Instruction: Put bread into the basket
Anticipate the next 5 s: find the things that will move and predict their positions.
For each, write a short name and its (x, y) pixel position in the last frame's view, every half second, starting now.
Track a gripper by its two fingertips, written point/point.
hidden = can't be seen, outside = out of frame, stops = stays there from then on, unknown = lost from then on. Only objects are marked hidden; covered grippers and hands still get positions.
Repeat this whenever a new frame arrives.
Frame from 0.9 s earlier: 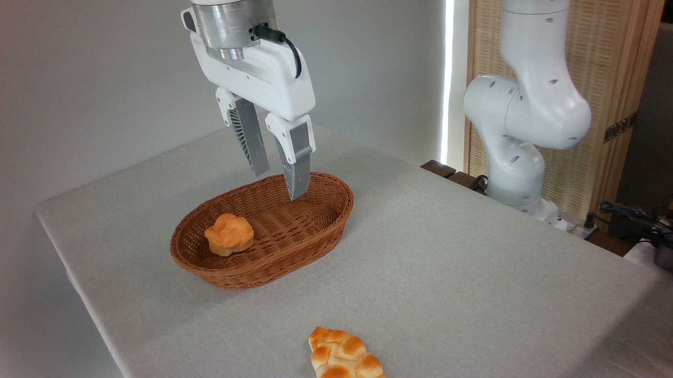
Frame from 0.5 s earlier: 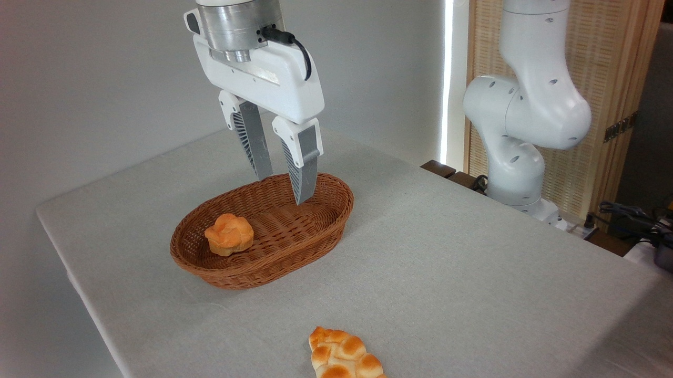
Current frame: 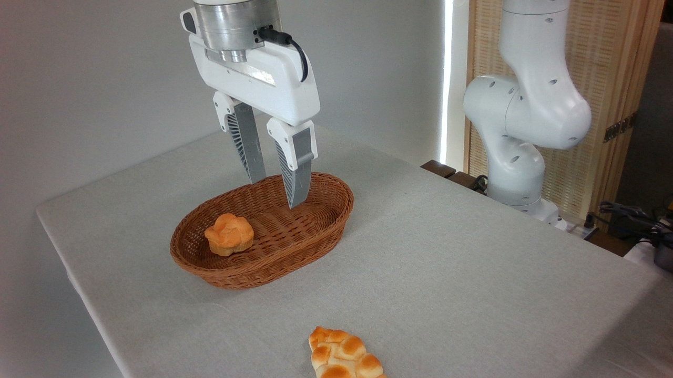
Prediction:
long braided bread: (348, 369) (348, 369) (348, 369) (348, 369) (348, 369) (348, 369) (348, 369) (349, 371) (351, 372) (361, 350) (317, 256)
robot gripper: (298, 206)/(259, 181) (290, 228)/(257, 198) (299, 259)/(293, 224) (331, 296)/(343, 248) (327, 339)/(346, 289) (322, 368)/(346, 319) (319, 375)/(347, 331) (325, 377)/(345, 339) (328, 377)/(344, 342) (333, 345)/(346, 318) (298, 260)/(300, 240)

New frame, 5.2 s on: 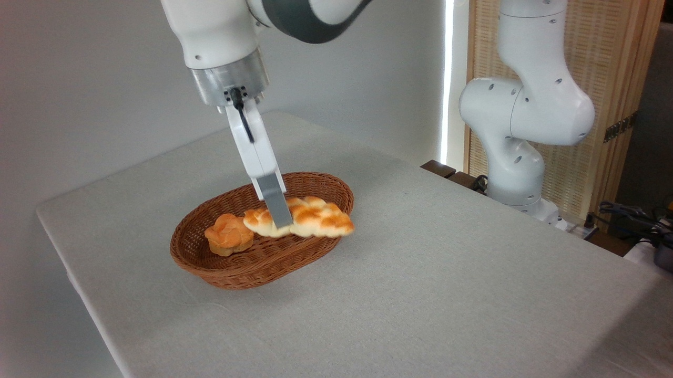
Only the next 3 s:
long braided bread: (300, 218) (295, 180) (289, 199) (290, 227) stops
robot gripper: (284, 226)/(282, 209) (286, 188)/(275, 179) (286, 201)/(268, 188) (292, 205)/(260, 188) (292, 201)/(259, 181) (292, 197)/(257, 174) (292, 193)/(256, 168)

